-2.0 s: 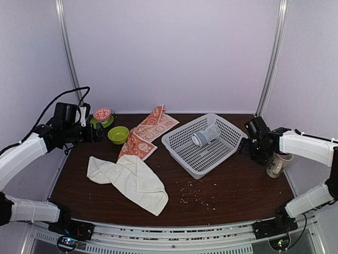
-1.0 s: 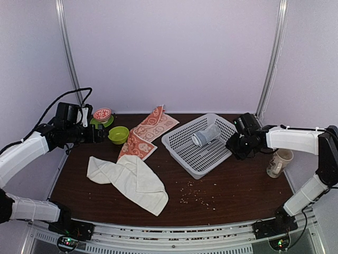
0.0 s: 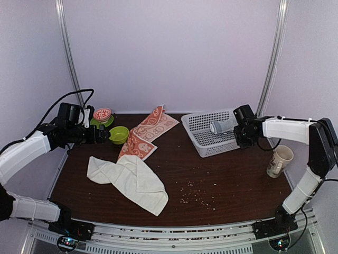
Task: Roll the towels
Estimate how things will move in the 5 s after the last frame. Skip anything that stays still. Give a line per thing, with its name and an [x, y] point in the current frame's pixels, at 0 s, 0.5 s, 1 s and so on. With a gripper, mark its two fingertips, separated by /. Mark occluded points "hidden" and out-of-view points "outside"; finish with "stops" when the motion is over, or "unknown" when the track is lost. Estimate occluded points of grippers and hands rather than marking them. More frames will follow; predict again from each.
white plastic basket: [215, 132] [217, 123] stops
rolled blue-grey towel: [223, 126] [221, 118] hidden [221, 118] [221, 118] hidden [221, 118] stops
cream towel: [132, 182] [132, 182] [132, 182] [132, 182] [132, 182] [142, 177] [158, 185] [165, 190] [172, 195] [172, 194] [191, 186]
robot's left gripper: [93, 137]/[110, 134] [94, 138]/[111, 136] [92, 135]/[109, 133] [71, 131]/[89, 129] [72, 133]/[90, 131] [72, 134]/[91, 132] [73, 135]/[92, 133] [78, 136]/[96, 136] [80, 138]/[98, 137] [81, 138]/[99, 137] [93, 152]/[109, 150]
robot's right gripper: [239, 138]/[240, 140] [229, 126]/[231, 137] [201, 125]/[217, 138] [136, 174]/[146, 169] [139, 193]/[148, 186] [156, 182]/[156, 182] [193, 173]/[193, 173] [207, 183]/[217, 180] [219, 183]/[231, 184] [218, 184]/[221, 184] [220, 162]/[220, 162]

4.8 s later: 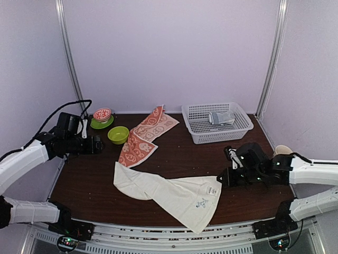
cream towel: [172, 194] [232, 167] [231, 181] [178, 195] [183, 197] [187, 196] [187, 196] [189, 175] [188, 162] [187, 169] [185, 177]
robot's left gripper: [89, 147]/[106, 145] [92, 144]/[108, 141] [106, 152]/[122, 150] [73, 131]/[90, 126] [88, 157]/[105, 153] [112, 181]/[128, 181] [134, 193]/[146, 196] [138, 194]/[138, 194] [115, 167]/[129, 169] [109, 183]/[127, 185] [132, 191]/[143, 192]
robot's right gripper: [218, 179]/[218, 179] [244, 117]/[244, 117] [213, 149]/[214, 149] [219, 134]/[219, 133] [223, 165]/[223, 164] [228, 159]/[229, 159] [229, 159]/[230, 159] [232, 153]/[232, 153] [237, 151]/[237, 151] [233, 170]/[234, 170] [232, 169]/[233, 169]

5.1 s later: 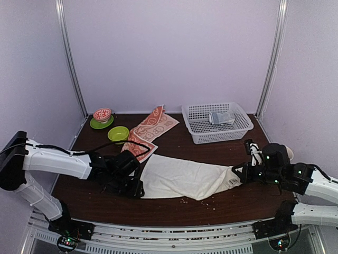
cream towel: [185, 178] [185, 177] [189, 171] [192, 162] [188, 174] [185, 185] [182, 193] [184, 184] [186, 185] [186, 188] [185, 190]
robot's left gripper: [133, 192]/[144, 194] [140, 195]/[144, 196] [133, 166]/[133, 166] [109, 138]/[109, 138] [94, 149]/[94, 149] [98, 175]/[98, 175] [124, 165]/[125, 165] [128, 158]/[128, 158] [127, 164]/[127, 164] [127, 167]/[127, 167] [126, 172]/[126, 172]
robot's right gripper: [233, 169]/[233, 169] [234, 169]/[234, 169] [244, 146]/[244, 146] [254, 134]/[254, 134] [260, 147]/[260, 147] [253, 170]/[253, 169] [233, 162]/[234, 162] [236, 157]/[237, 157] [240, 159]/[240, 159] [241, 168]/[241, 168] [241, 177]/[241, 177]

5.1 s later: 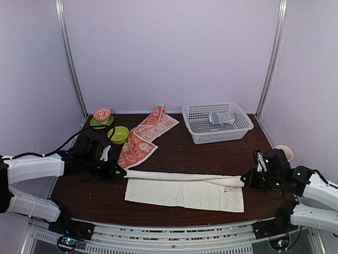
robot's left gripper: [126, 174]/[126, 174] [125, 179]/[126, 179] [125, 182]/[125, 182] [126, 184]/[126, 184] [126, 188]/[126, 188] [126, 188]/[126, 188] [126, 188]/[126, 188] [126, 188]/[126, 188] [124, 187]/[124, 187] stops
robot's right gripper: [241, 179]/[242, 179] [240, 183]/[240, 183] [240, 188]/[240, 188] [242, 189]/[242, 189] [235, 196]/[245, 197] [238, 186]/[246, 191] [241, 196]/[246, 201] [239, 193]/[242, 196] [220, 176]/[223, 178] [220, 167]/[226, 170] [225, 178]/[231, 183]

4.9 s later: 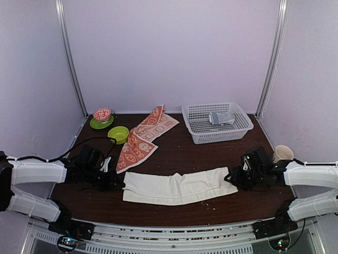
robot's left gripper: [124, 185]/[124, 185] [124, 185]/[124, 185] [124, 185]/[124, 185] [122, 184]/[122, 183] [123, 184]/[123, 184] [122, 186]/[122, 186] [121, 194]/[121, 194] [122, 197]/[122, 197] [123, 199]/[123, 199] [113, 191]/[128, 187] [141, 171]/[146, 170]
robot's right gripper: [225, 179]/[231, 183] [225, 180]/[232, 184] [227, 181]/[228, 182] [232, 177]/[232, 177] [237, 176]/[237, 176] [239, 178]/[239, 178] [240, 185]/[240, 185] [240, 190]/[240, 190] [239, 193]/[240, 193] [235, 176]/[244, 181] [231, 174]/[237, 178]

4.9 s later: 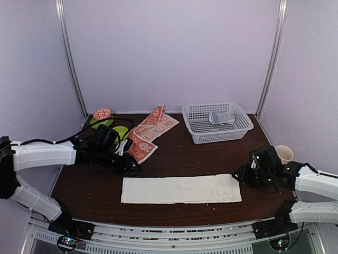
cream towel: [181, 189] [181, 189] [173, 193] [166, 193] [166, 193] [166, 193] [166, 193] [166, 193] [167, 195] [167, 196] [168, 199]
robot's left gripper: [136, 172]/[142, 170] [152, 180]/[154, 180] [145, 188]/[146, 188] [131, 189]/[134, 189] [152, 160]/[161, 160] [159, 172]/[168, 172] [160, 172]/[168, 172] [159, 173]/[167, 173] [160, 174]/[167, 174] [160, 177]/[167, 177] [159, 182]/[166, 182]
robot's right gripper: [233, 175]/[238, 178] [226, 182]/[233, 185] [215, 197]/[223, 199] [214, 184]/[225, 186] [216, 168]/[224, 171] [219, 183]/[224, 186] [219, 185]/[222, 187] [221, 185]/[221, 185] [226, 190]/[226, 190] [224, 196]/[224, 196] [226, 204]/[226, 204]

